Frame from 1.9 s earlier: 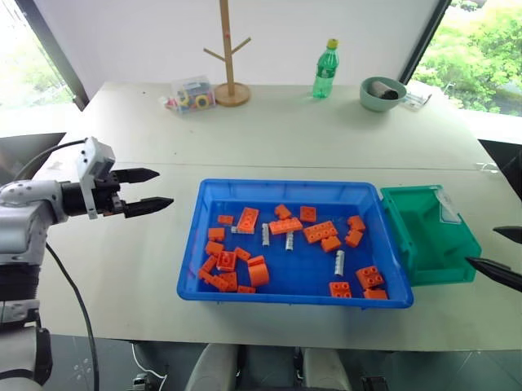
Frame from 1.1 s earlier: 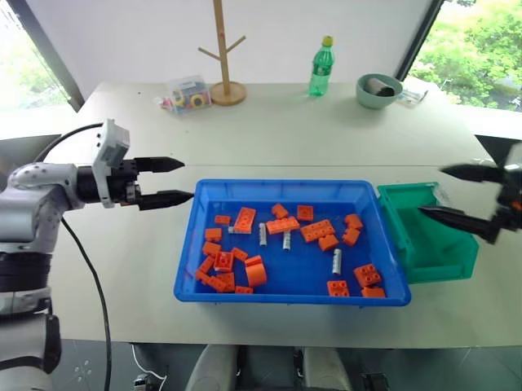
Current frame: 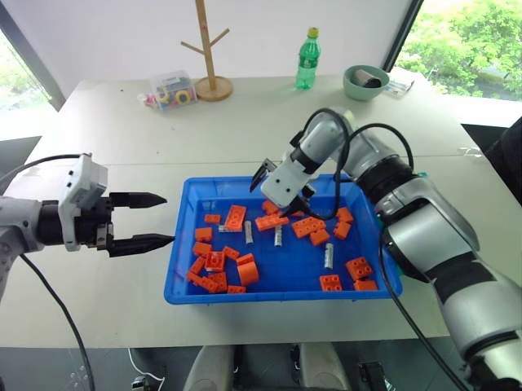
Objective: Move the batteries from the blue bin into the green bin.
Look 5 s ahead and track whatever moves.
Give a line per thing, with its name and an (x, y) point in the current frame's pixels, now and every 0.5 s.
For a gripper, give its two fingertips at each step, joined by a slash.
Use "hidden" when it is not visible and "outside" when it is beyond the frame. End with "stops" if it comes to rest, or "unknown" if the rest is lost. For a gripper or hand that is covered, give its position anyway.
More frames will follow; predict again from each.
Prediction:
silver battery: (230, 228) (228, 228) (227, 228) (225, 228) (224, 229) (224, 229) (224, 234) (224, 235) (223, 228) (218, 219) (214, 209)
silver battery: (278, 235) (276, 235) (275, 235) (273, 234) (272, 234) (271, 234) (271, 234) (271, 234) (271, 234) (269, 233) (266, 233)
long orange brick: (235, 218) (233, 218) (232, 218) (230, 218) (231, 218) (253, 210) (284, 204) hidden hidden hidden hidden
left gripper: (167, 201)/(175, 238) (166, 199)/(175, 236) (165, 199)/(175, 236) (165, 195)/(177, 232) (169, 191)/(180, 227) (173, 187)/(183, 224) (178, 184)/(186, 220) (177, 186)/(184, 223) (176, 187)/(182, 223) (177, 185)/(183, 221) (179, 182)/(185, 218)
right gripper: (250, 191)/(280, 217) (237, 195)/(271, 219) (219, 200)/(257, 225) (218, 209)/(253, 230) (224, 216)/(242, 225) (233, 188)/(246, 206) (240, 151)/(252, 185) (233, 179)/(235, 217) (224, 209)/(222, 240) (221, 208)/(219, 227) (217, 208)/(217, 213)

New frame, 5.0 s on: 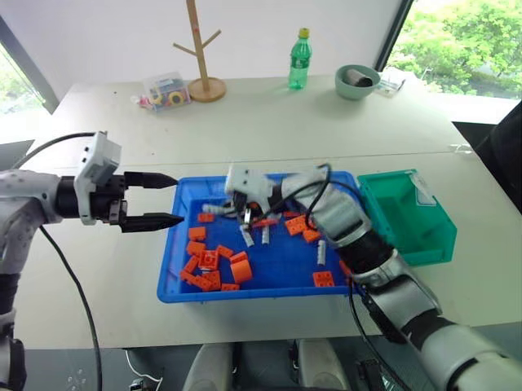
silver battery: (214, 209) (365, 163) (409, 204) hidden hidden hidden hidden (408, 215) stops
silver battery: (246, 235) (251, 235) (253, 235) (252, 235) (251, 235) (252, 235) (250, 235) (246, 231) (256, 220) (350, 223) (409, 226)
silver battery: (266, 233) (269, 234) (271, 234) (271, 234) (270, 234) hidden hidden hidden (275, 234) stops
left gripper: (179, 182)/(185, 218) (196, 182)/(199, 217) (201, 177)/(204, 212) (198, 183)/(200, 219) (194, 193)/(193, 229) (188, 200)/(187, 237) (187, 198)/(187, 235) (188, 193)/(188, 231) (192, 189)/(193, 226) (199, 185)/(201, 221) (200, 193)/(204, 229)
right gripper: (217, 208)/(217, 213) (368, 164)/(366, 171) (409, 195)/(400, 205) (361, 215)/(351, 227) (300, 230)/(290, 242) (250, 239)/(237, 253) (252, 232)/(242, 248) (243, 231)/(237, 237) (256, 217)/(252, 222) (349, 213)/(343, 217) (387, 209)/(378, 215)

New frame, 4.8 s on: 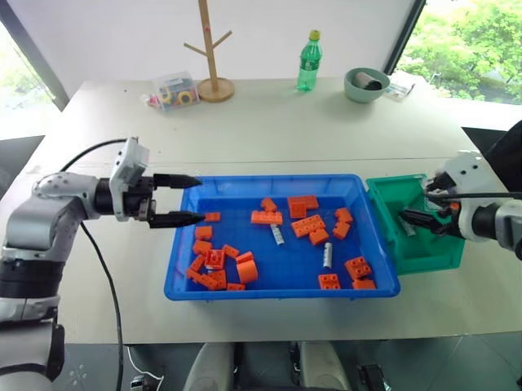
silver battery: (277, 234) (278, 234) (278, 234) (277, 234) (276, 233) (344, 216) (409, 206) (402, 233) (407, 235) stops
silver battery: (328, 255) (329, 256) (329, 256) (327, 255) (326, 255) (326, 255) (326, 255) (329, 256) (332, 257) (330, 257) (359, 242)
left gripper: (203, 182)/(206, 218) (198, 197)/(204, 232) (197, 198)/(204, 233) (198, 196)/(205, 231) (199, 191)/(206, 226) (203, 189)/(210, 225) (207, 190)/(213, 226) (208, 187)/(214, 223) (209, 188)/(214, 223) (209, 186)/(214, 221) (211, 183)/(216, 219)
right gripper: (405, 210)/(398, 214) (334, 212)/(323, 220) (293, 218)/(282, 226) (284, 225)/(275, 232) (278, 230)/(272, 235) (345, 214)/(339, 219) (411, 196)/(403, 201) (390, 194)/(376, 202) (346, 231)/(324, 244) (333, 251)/(317, 259) (360, 240)/(350, 245)

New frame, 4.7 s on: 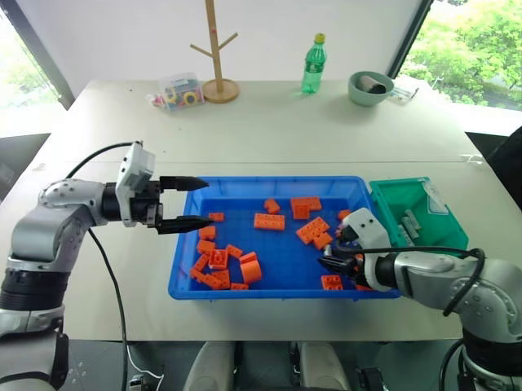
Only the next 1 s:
silver battery: (329, 257) (379, 233) (429, 209)
right gripper: (329, 254)/(318, 260) (380, 231)/(371, 236) (431, 207)/(423, 212)

